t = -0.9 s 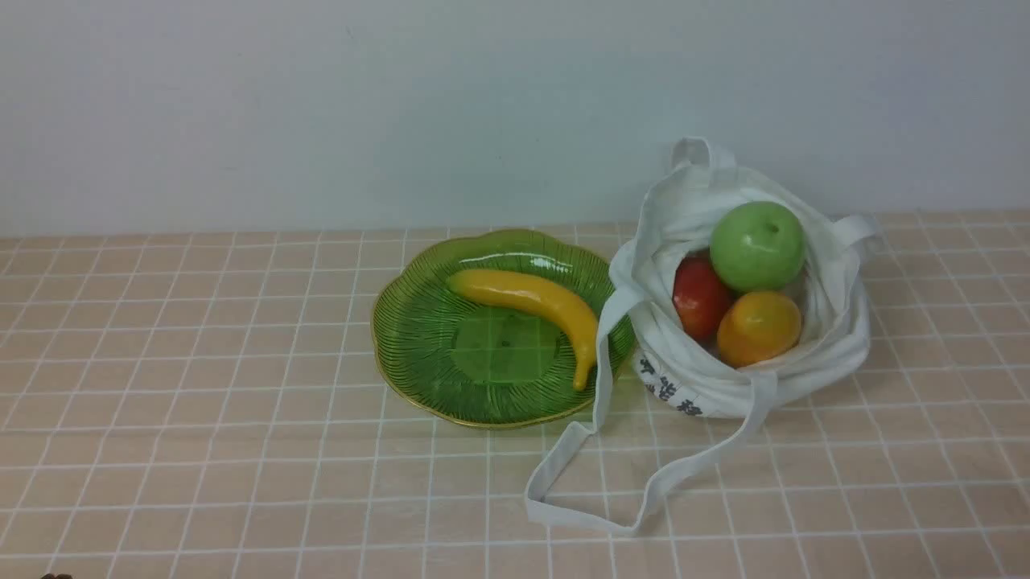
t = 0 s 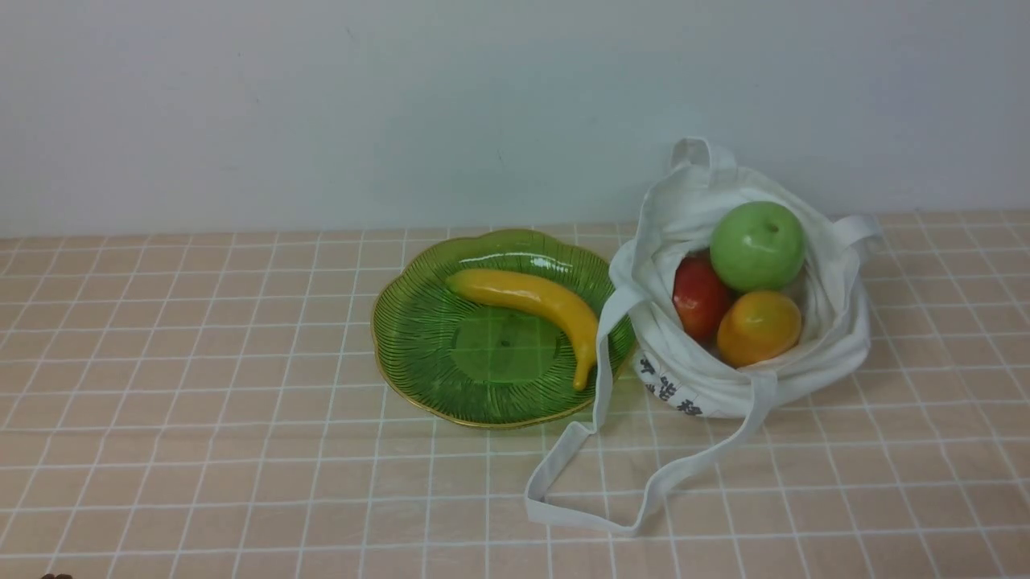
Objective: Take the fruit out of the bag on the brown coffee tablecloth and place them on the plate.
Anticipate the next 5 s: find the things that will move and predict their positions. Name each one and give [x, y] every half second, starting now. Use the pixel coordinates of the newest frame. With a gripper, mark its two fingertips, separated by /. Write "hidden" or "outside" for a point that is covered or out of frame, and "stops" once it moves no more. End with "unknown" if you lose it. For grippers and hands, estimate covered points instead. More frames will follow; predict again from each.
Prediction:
green apple: [758, 246] [758, 246] [758, 246] [758, 246] [758, 246] [757, 246] [756, 246] [722, 253] [588, 278] [514, 303] [462, 308]
robot's right gripper: outside outside outside outside [894, 267]/[932, 271] [731, 215]/[810, 208] [720, 226]/[795, 216] [735, 235]/[803, 223] [613, 180]/[682, 171] [476, 292]/[538, 266] [477, 285]/[547, 257]

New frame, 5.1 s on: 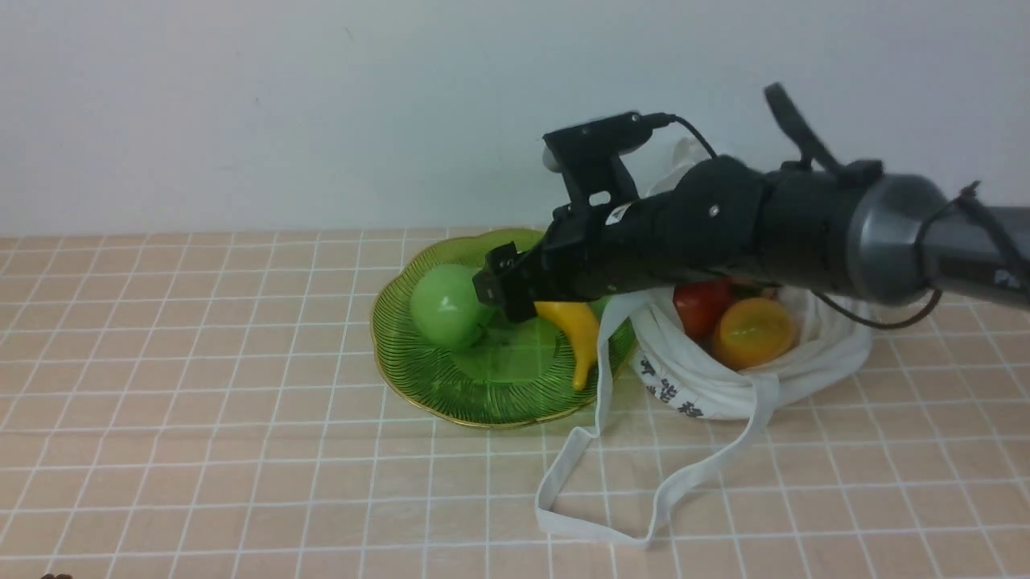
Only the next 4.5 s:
green apple: [452, 307] [460, 321] [515, 342] stops
robot's right gripper: [480, 286]/[550, 257] [736, 132]/[744, 129] [985, 379]/[985, 378] [1028, 394]/[1028, 394] [1026, 398]/[1027, 398] outside outside outside stops

